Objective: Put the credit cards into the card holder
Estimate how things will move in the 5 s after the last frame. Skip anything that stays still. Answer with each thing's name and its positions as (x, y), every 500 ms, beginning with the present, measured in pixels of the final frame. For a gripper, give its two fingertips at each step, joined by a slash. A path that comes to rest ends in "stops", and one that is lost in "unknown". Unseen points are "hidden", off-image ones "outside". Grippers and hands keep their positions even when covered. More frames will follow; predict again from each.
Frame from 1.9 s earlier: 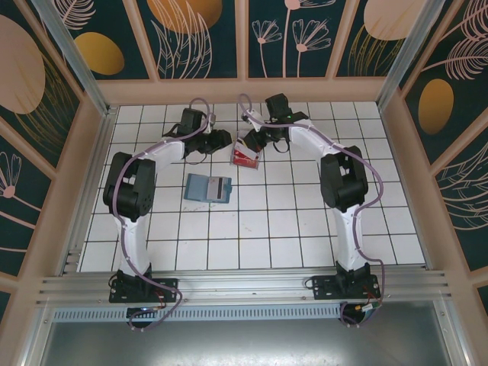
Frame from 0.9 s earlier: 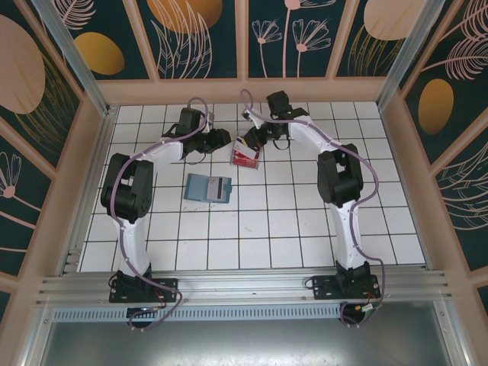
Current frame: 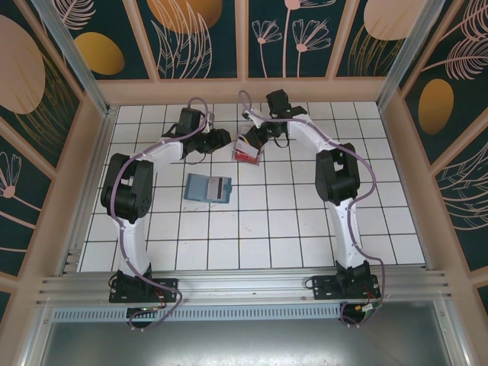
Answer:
white credit card with black stripe: (247, 146) (248, 141) (249, 140) (252, 153) (251, 156) (251, 156) (251, 156) (252, 156) (252, 156) (253, 156) (257, 155)
robot's left gripper: (223, 143)/(230, 140) (223, 144)/(230, 140) (223, 146)/(230, 142) (223, 146)/(230, 142) (232, 138)/(238, 135) (242, 143)/(247, 143) (243, 143)/(246, 144) (243, 144)/(245, 145) (244, 144)/(246, 144) (244, 146)/(245, 146) (246, 148)/(247, 148)
robot's right gripper: (246, 140)/(246, 139) (245, 135)/(245, 134) (247, 133)/(248, 133) (249, 147)/(250, 147) (249, 150)/(249, 149) (249, 150)/(249, 150) (249, 149)/(249, 149) (250, 150)/(250, 149) (250, 149)/(250, 149) (251, 150)/(251, 150) (250, 148)/(254, 145)

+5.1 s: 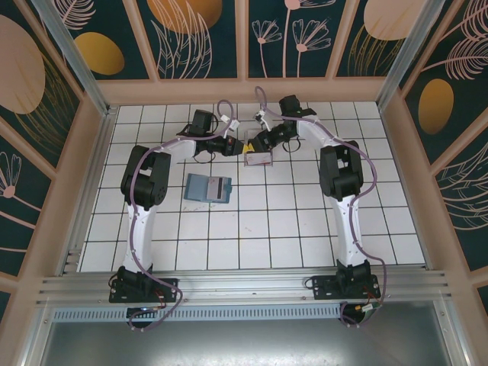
white credit card with black stripe: (258, 155) (258, 151) (258, 146) (256, 146) (256, 151) (253, 160) (236, 171) (222, 184) (218, 188) (214, 188) (210, 190)
blue card holder: (207, 188) (207, 188) (207, 188) (207, 188) (207, 188) (207, 188) (207, 188) (209, 189) (213, 190) (216, 191) (218, 193)
robot's left gripper: (247, 148)/(247, 148) (248, 143)/(248, 144) (248, 140)/(248, 140) (248, 134)/(248, 134) (243, 131)/(245, 131) (207, 141)/(215, 140) (179, 174)/(188, 170) (188, 184)/(193, 181) (193, 187)/(194, 186) (198, 189)/(199, 188) (199, 191)/(199, 191)
robot's right gripper: (250, 148)/(254, 145) (252, 144)/(256, 140) (251, 139)/(256, 135) (252, 141)/(255, 138) (252, 141)/(253, 141) (254, 156)/(254, 156) (233, 168)/(234, 168) (220, 180)/(220, 180) (218, 181)/(219, 181) (215, 181)/(216, 182) (215, 185)/(216, 185)

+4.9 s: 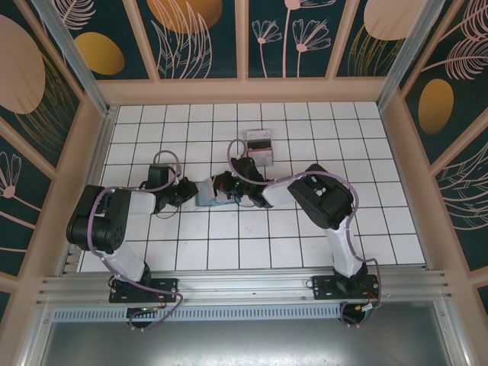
white credit card with black stripe: (210, 188) (214, 197) (213, 198) (215, 196) (225, 194) (232, 193) stops
blue card holder: (217, 192) (219, 198) (219, 199) (223, 197) (230, 195) (235, 194) (236, 194) (237, 194) (239, 194) stops
robot's left gripper: (198, 190)/(198, 190) (200, 195)/(200, 195) (200, 196)/(200, 196) (199, 197)/(203, 193) (196, 204)/(200, 201) (202, 201)/(204, 199) (209, 198)/(210, 196) (213, 196)/(214, 196) (215, 195)/(215, 195) stops
robot's right gripper: (214, 183)/(214, 183) (218, 192)/(218, 192) (215, 192)/(215, 192) (213, 189)/(218, 191) (223, 186)/(232, 187) (226, 180)/(237, 180) (230, 186)/(240, 185) (224, 192)/(233, 191) (230, 190)/(240, 190) (260, 188)/(270, 187) (257, 188)/(267, 186)

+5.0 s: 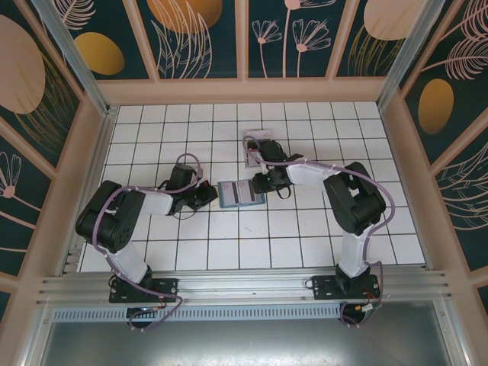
robot's left gripper: (217, 195)/(218, 195) (217, 194)/(218, 194) (217, 193)/(218, 193) (218, 192)/(218, 192) (220, 190)/(221, 190) (203, 188)/(204, 187) (207, 171)/(208, 170) (231, 179)/(232, 179) (231, 185)/(232, 185) (215, 175)/(221, 173) (202, 175)/(208, 173)
robot's right gripper: (257, 188)/(267, 186) (255, 190)/(264, 188) (261, 188)/(263, 188) (253, 184)/(254, 184) (228, 179)/(229, 179) (220, 182)/(223, 182) (221, 171)/(231, 171) (249, 185)/(260, 188) (235, 182)/(244, 187) (254, 175)/(257, 175) (262, 186)/(265, 184)

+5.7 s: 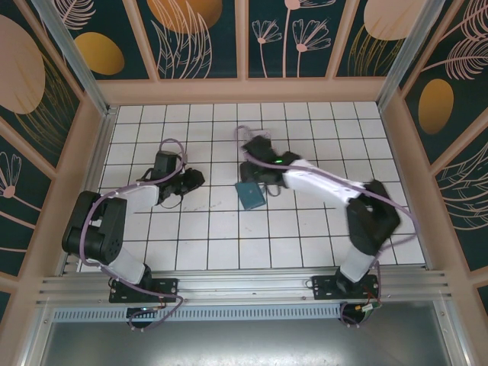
robot's left gripper: (200, 181)/(203, 179) (236, 180)/(237, 180) (247, 185)/(248, 185) (248, 184)/(248, 184) (247, 183)/(248, 183) (241, 177)/(247, 176) (232, 200)/(238, 198) (238, 198)/(240, 197) (239, 196)/(240, 196) stops
robot's right gripper: (246, 173)/(261, 171) (277, 186)/(283, 189) (264, 186)/(269, 189) (261, 188)/(266, 190) (256, 190)/(262, 191) (253, 189)/(259, 190) (252, 189)/(258, 190) (253, 187)/(258, 187) stops

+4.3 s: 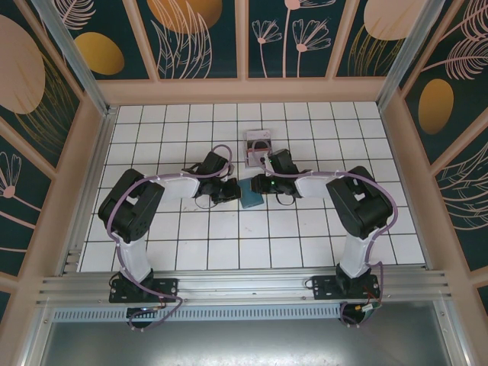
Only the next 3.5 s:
robot's left gripper: (239, 196)/(240, 196) (239, 196)/(240, 195) (241, 193)/(241, 193) (240, 194)/(241, 193) (235, 188)/(241, 187) (176, 147)/(198, 141) (120, 174)/(146, 162) (129, 173)/(156, 168)
robot's right gripper: (253, 186)/(259, 186) (253, 186)/(259, 185) (255, 186)/(260, 185) (254, 187)/(260, 186) (255, 187)/(265, 185) (313, 138)/(330, 142) (352, 165)/(370, 174) (331, 166)/(356, 171)

